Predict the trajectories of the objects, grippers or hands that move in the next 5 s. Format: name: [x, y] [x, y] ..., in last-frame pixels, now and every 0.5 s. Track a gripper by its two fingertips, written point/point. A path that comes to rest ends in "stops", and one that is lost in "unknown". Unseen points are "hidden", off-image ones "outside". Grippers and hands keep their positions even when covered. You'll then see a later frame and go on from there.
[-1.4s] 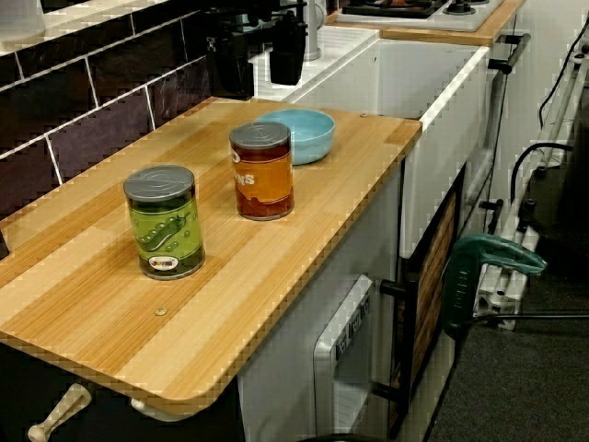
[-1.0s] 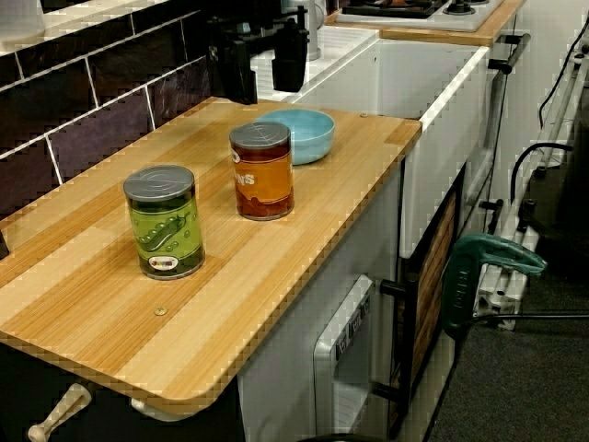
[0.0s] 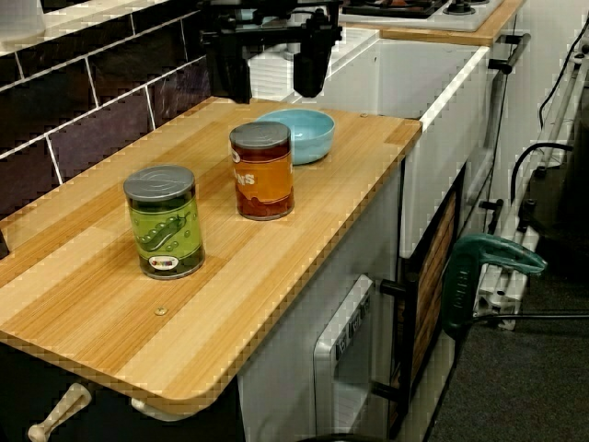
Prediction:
orange beans can: [262, 171] [262, 171] [262, 171] [262, 171] [261, 171] [257, 170] [243, 159] [229, 147] [223, 141] [216, 135] [213, 132]
black robot gripper: [242, 101]/[308, 96] [263, 135]/[324, 122] [285, 169]/[340, 148] [295, 197]/[342, 170] [290, 211]/[330, 180] [271, 209]/[307, 176] [250, 188]/[287, 157] [234, 166]/[270, 137] [233, 158]/[268, 130] [232, 150]/[266, 122] [233, 157]/[270, 127]

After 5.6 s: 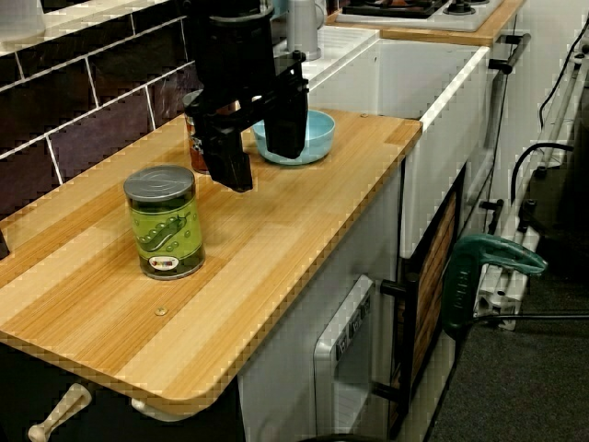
green peas can: [165, 223] [165, 223] [165, 223] [165, 223] [165, 223] [167, 218] [181, 191] [194, 165] [199, 155] stops
black robot gripper: [238, 190]/[284, 157] [218, 212]/[276, 183] [198, 235]/[267, 210] [182, 249]/[256, 224] [170, 258]/[243, 228] [163, 257]/[234, 225] [176, 221]/[240, 192] [189, 186]/[246, 158] [189, 158]/[244, 133] [231, 159]/[282, 131] [260, 165]/[302, 135]

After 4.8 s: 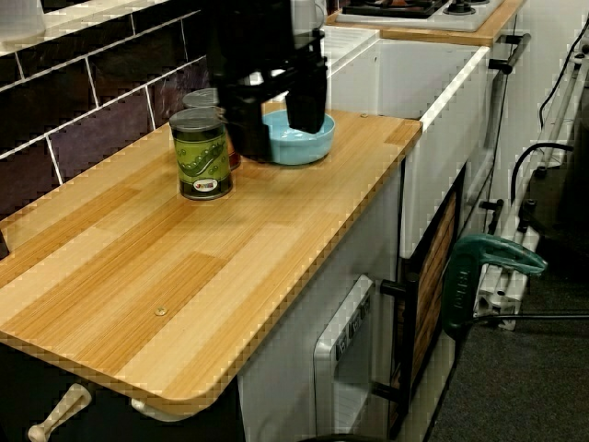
light blue bowl: [294, 136] [294, 136] [294, 136] [295, 133] [296, 128] [297, 123] [297, 121] [298, 121] [299, 126] [301, 130] [295, 142]
black robot gripper: [257, 159]/[306, 131] [265, 175]/[297, 142] [269, 194]/[297, 162] [273, 195]/[300, 166] [276, 178]/[300, 150] [273, 152]/[296, 125] [274, 136]/[297, 109] [280, 136]/[304, 107] [278, 151]/[301, 118] [276, 166]/[299, 129] [267, 188]/[289, 147]

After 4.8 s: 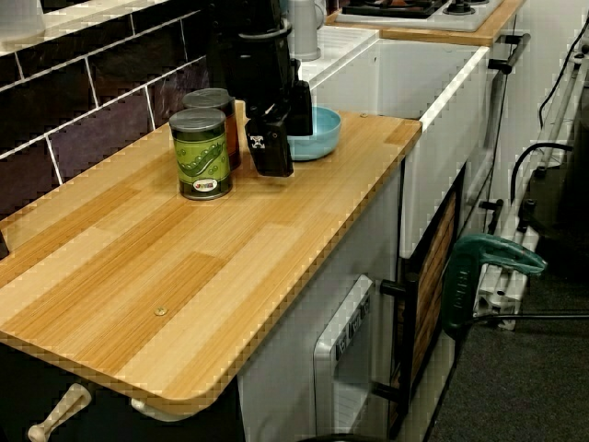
light blue bowl: [302, 133] [285, 155] [271, 175] [262, 192] [257, 199] [254, 203] [251, 205] [251, 205] [251, 205] [234, 213] [222, 219]
black robot gripper: [275, 175]/[297, 135] [255, 207]/[278, 165] [240, 236]/[263, 191] [232, 263]/[254, 211] [213, 268]/[236, 213] [192, 269]/[215, 212] [186, 266]/[210, 210] [203, 259]/[228, 207] [220, 251]/[247, 203] [188, 284]/[218, 222] [167, 285]/[198, 231]

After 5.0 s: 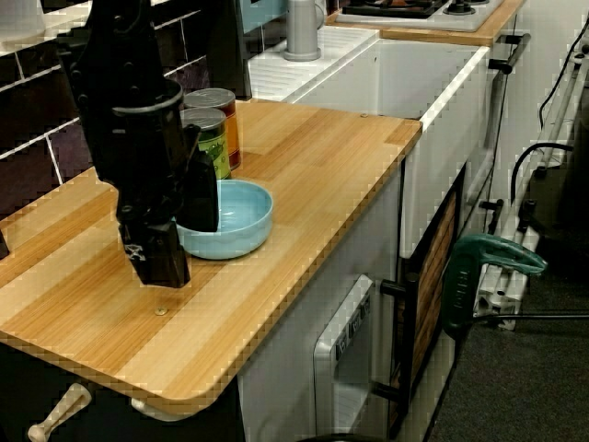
green peas can: [202, 154] [202, 154] [202, 154] [202, 154] [202, 154] [202, 154] [206, 152] [219, 148] [231, 144] [253, 139] [275, 134]
light blue bowl: [222, 219] [213, 223] [208, 225] stops
black robot gripper: [167, 285]/[198, 231] [160, 277]/[202, 231] [148, 252]/[205, 217] [126, 202]/[205, 180] [131, 186]/[211, 175] [138, 178]/[213, 175] [141, 175]/[213, 171] [168, 171]/[237, 167] [196, 167]/[261, 162] [219, 158]/[285, 152] [243, 150]/[308, 142]

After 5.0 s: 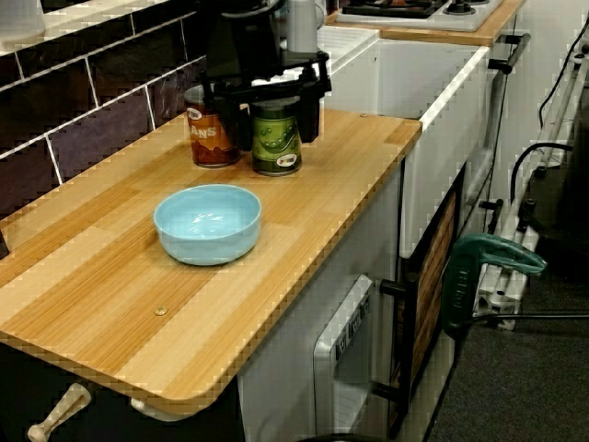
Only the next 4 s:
green peas can: [275, 134] [291, 124] [307, 113] [319, 106] [325, 103] stops
black robot gripper: [243, 150]/[308, 142] [261, 141]/[324, 131] [278, 131]/[340, 120] [292, 122]/[353, 111] [295, 111]/[356, 100] [284, 94]/[348, 82] [255, 79]/[318, 70] [242, 73]/[305, 65] [234, 70]/[296, 63]

